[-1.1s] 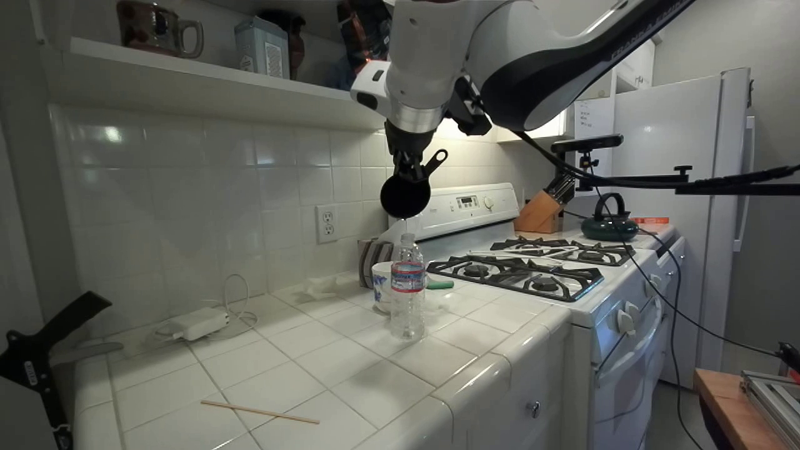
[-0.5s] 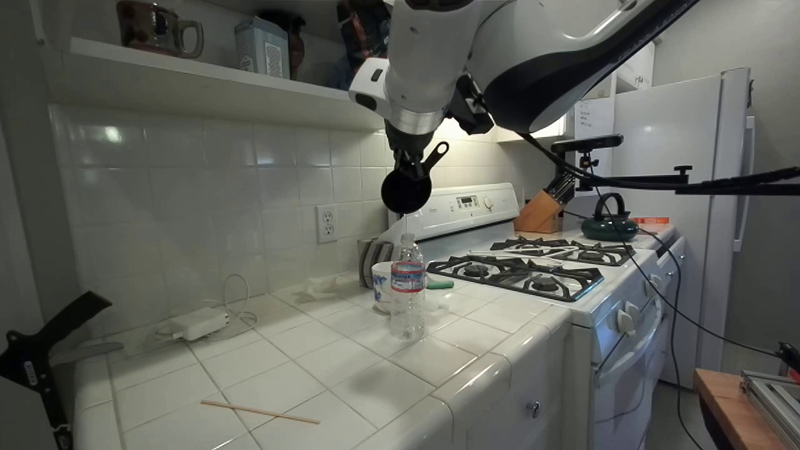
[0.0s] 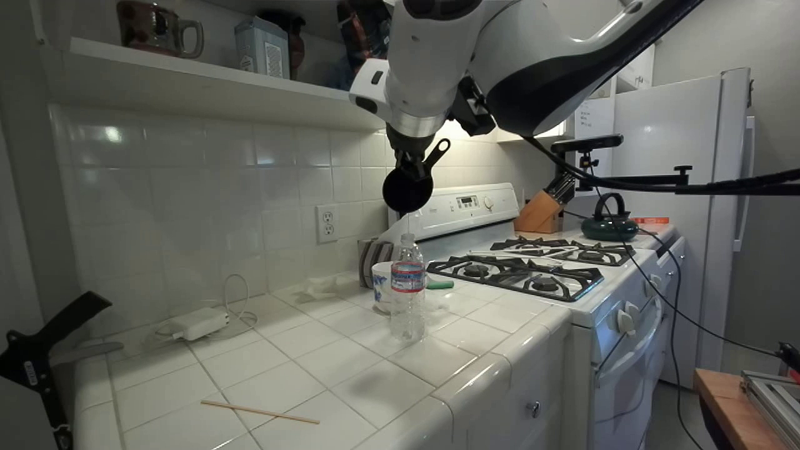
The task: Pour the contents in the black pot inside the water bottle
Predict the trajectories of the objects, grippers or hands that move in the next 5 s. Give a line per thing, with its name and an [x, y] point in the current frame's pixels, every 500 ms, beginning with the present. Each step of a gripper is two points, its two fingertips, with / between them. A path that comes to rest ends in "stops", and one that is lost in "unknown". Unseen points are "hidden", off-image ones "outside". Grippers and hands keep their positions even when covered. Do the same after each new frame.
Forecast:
small black pot: [410, 188] [411, 185] [409, 181] [406, 176] [404, 172] [403, 167] [413, 164] [429, 163] [457, 214] [488, 278] [491, 311]
gripper: [399, 167]/[400, 168] [401, 165]/[401, 166] [400, 158]/[400, 159] [396, 153]/[397, 154] [393, 149]/[394, 150] [392, 142]/[392, 143] [396, 152]/[397, 153] [418, 147]/[418, 148] [458, 191]/[458, 192] [490, 265]/[490, 266] [497, 300]/[496, 301]

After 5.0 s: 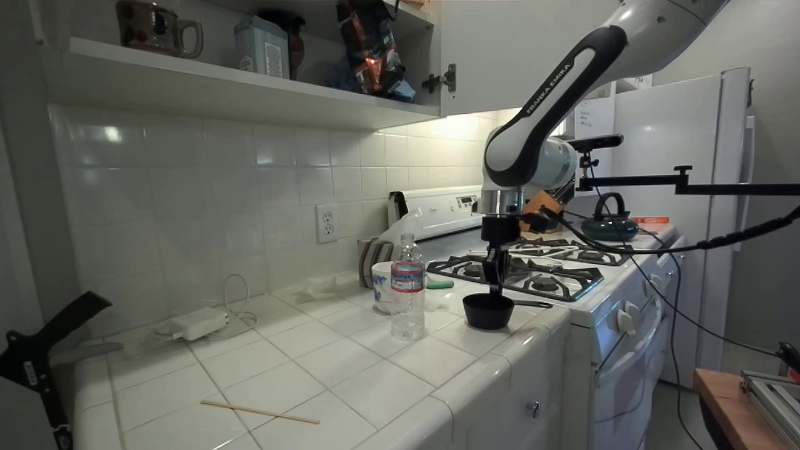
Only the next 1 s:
gripper: [497, 300]/[496, 301] [480, 261]/[473, 265] [486, 192]/[487, 202]

